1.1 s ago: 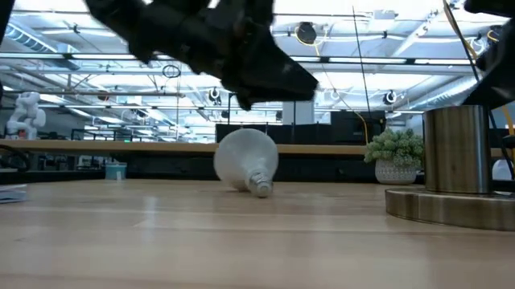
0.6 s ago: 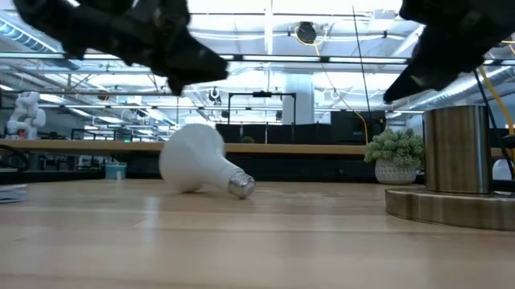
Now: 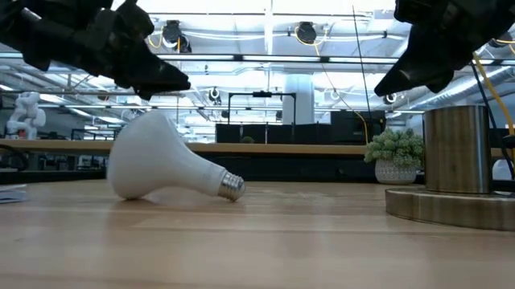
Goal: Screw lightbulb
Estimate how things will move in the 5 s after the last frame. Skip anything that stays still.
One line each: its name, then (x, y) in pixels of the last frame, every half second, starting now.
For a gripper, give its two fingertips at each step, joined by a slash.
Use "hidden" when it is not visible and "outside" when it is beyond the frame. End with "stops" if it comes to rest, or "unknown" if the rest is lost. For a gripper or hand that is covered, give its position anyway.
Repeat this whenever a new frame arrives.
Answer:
white lightbulb: (165, 160) (156, 159) (253, 156) (340, 157) (384, 159) stops
robot's left gripper: (192, 87)/(189, 82) (168, 78)/(163, 71) (161, 76)/(156, 69) (160, 81)/(155, 74) (160, 81)/(155, 75) (160, 81)/(155, 74) (158, 70)/(154, 64) (152, 73)/(148, 66) stops
robot's right gripper: (376, 93)/(376, 93) (377, 94)/(377, 94) (374, 76)/(374, 76) (382, 83)/(382, 83) (391, 77)/(391, 77) (399, 72)/(399, 72) (413, 57)/(413, 57) (418, 53)/(418, 53) (418, 64)/(418, 64) stops

